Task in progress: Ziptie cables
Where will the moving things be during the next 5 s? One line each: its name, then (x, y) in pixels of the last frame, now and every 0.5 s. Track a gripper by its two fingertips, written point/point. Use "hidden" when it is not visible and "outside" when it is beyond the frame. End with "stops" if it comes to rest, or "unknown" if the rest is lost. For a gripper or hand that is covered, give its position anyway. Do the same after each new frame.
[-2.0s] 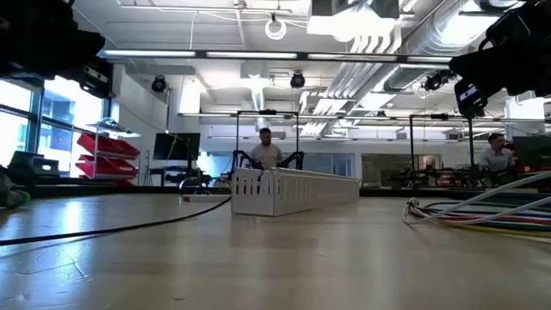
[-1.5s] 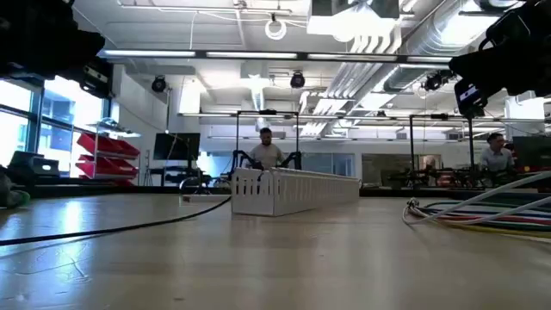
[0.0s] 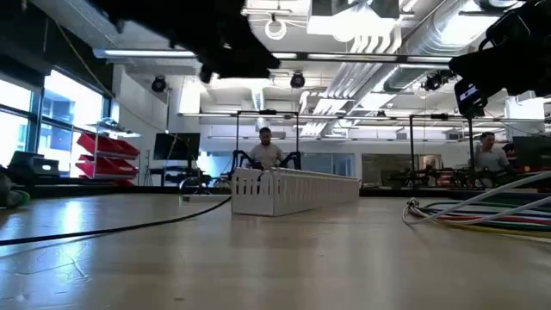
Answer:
white slotted cable duct: (291, 190) (291, 190) (290, 190) (294, 189) (304, 175) (289, 170) (262, 181) (250, 171) (245, 158) (234, 188) (236, 188)
black zip tie: (121, 229) (117, 229) (114, 229) (109, 229) stops
left gripper: (279, 65)/(268, 74) (300, 124)/(276, 124) (320, 184)/(284, 175) (316, 187)/(286, 178) (317, 174)/(297, 167) (283, 169)/(275, 163) (238, 185)/(236, 180) (229, 173)/(227, 168) (233, 134)/(233, 128) (220, 103)/(227, 95) (192, 163)/(194, 149)

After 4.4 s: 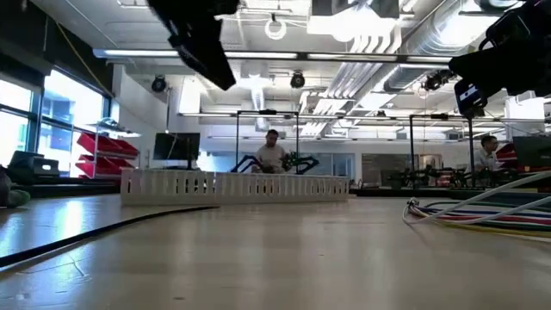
black zip tie: (107, 229) (107, 229) (107, 229) (107, 229) (107, 229) (107, 229) (107, 229) (118, 171) (114, 155) (143, 220) (151, 237)
left gripper: (226, 90)/(234, 83) (195, 158)/(197, 144) (180, 179)/(179, 172) (183, 191)/(186, 185) (190, 201)/(200, 195) (208, 199)/(221, 192) (243, 177)/(253, 168) (211, 203)/(217, 199) (207, 211)/(212, 208) (232, 202)/(239, 198) (241, 193)/(249, 189)

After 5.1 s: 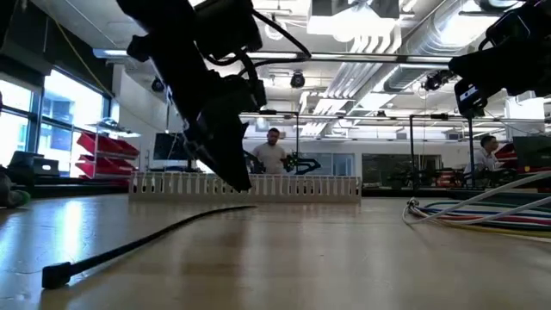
black zip tie: (151, 237) (151, 237) (121, 224) (121, 220) (121, 220) (146, 202) (207, 202) (279, 223) (327, 235) (334, 235) (334, 235)
left gripper: (241, 191)/(250, 187) (244, 204)/(251, 201) (244, 209)/(250, 207) (244, 186)/(251, 182) (242, 203)/(249, 200) (294, 164)/(299, 159) (337, 148)/(341, 142) (351, 172)/(355, 164) (358, 184)/(364, 174) (348, 159)/(356, 146) (331, 122)/(339, 109)

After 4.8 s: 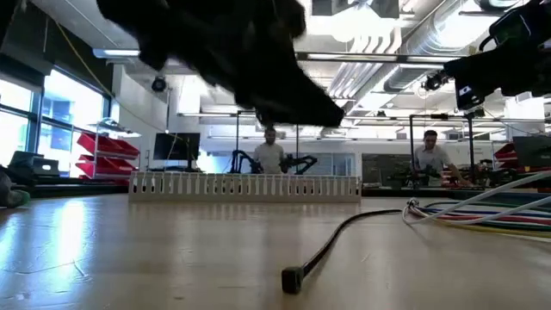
black zip tie: (334, 235) (334, 235) (334, 235) (334, 235) (334, 235) (334, 235) (334, 235) (325, 236) (302, 238) (293, 239) (293, 239)
bundle of multicoloured cables: (484, 214) (484, 214) (484, 214) (484, 213) (486, 213) (483, 204) (450, 181) (412, 194) (397, 218) (392, 227) (392, 227)
left gripper: (337, 126)/(343, 113) (322, 116)/(332, 103) (309, 115)/(319, 104) (298, 116)/(307, 106) (297, 112)/(304, 104) (291, 91)/(298, 84) (279, 38)/(288, 28) outside outside (135, 29)/(166, 24) (134, 114)/(174, 112)
right gripper: (443, 69)/(447, 64) (435, 62)/(438, 58) (427, 112)/(440, 118) (419, 167)/(440, 182) (407, 186)/(421, 195) (388, 178)/(397, 181) (319, 98)/(327, 102) (252, 85)/(261, 93) (241, 90)/(250, 100) (326, 113)/(332, 120) (371, 121)/(377, 127)

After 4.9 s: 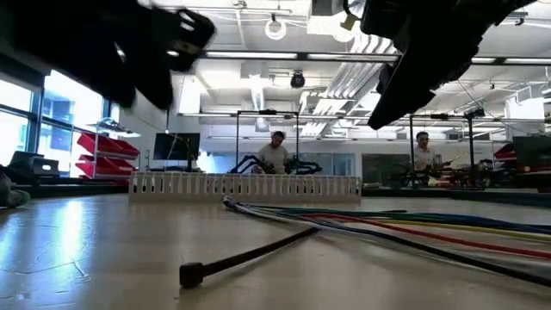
black zip tie: (293, 239) (293, 239) (293, 239) (293, 239) (293, 238) (296, 237) (299, 234) (305, 231) (317, 217) stops
left gripper: (127, 106)/(166, 108) (160, 144)/(206, 126) (175, 146)/(260, 143) (190, 220)/(247, 212) (204, 261)/(262, 233) (231, 263)/(264, 256) (272, 262)/(286, 263) (319, 241)/(330, 229) (338, 197)/(347, 184) (342, 174)/(348, 164) (336, 173)/(344, 162)
right gripper: (368, 123)/(375, 129) (380, 115)/(387, 120) (397, 81)/(399, 104) (398, 72)/(402, 94) (395, 71)/(400, 92) (391, 66)/(397, 90) (388, 61)/(393, 86) (391, 63)/(394, 89) (404, 74)/(397, 102) (357, 129)/(359, 146) (342, 157)/(351, 168)

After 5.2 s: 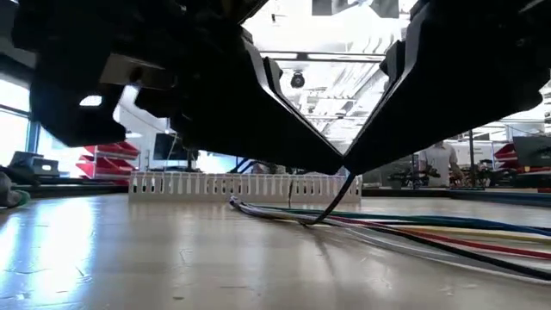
black zip tie: (319, 216) (294, 214) (274, 209) (270, 206) (267, 201) (266, 198) (264, 197) (262, 195) (262, 195) (260, 195) (256, 196)
left gripper: (334, 173)/(343, 162) (227, 181)/(245, 163) (190, 181)/(212, 163) (232, 172)/(251, 159) (240, 161)/(258, 150) (244, 156)/(257, 147) (248, 152)/(256, 142) (250, 152)/(257, 142) (250, 154)/(257, 144) (250, 156)/(257, 146) (250, 160)/(257, 150)
right gripper: (343, 162)/(353, 173) (286, 160)/(297, 171) (246, 137)/(256, 149) (237, 111)/(246, 124) (238, 89)/(247, 102) (238, 81)/(247, 94) (236, 61)/(245, 79) (293, 45)/(305, 65) (337, 127)/(355, 144) (327, 184)/(344, 199) (306, 186)/(316, 197)

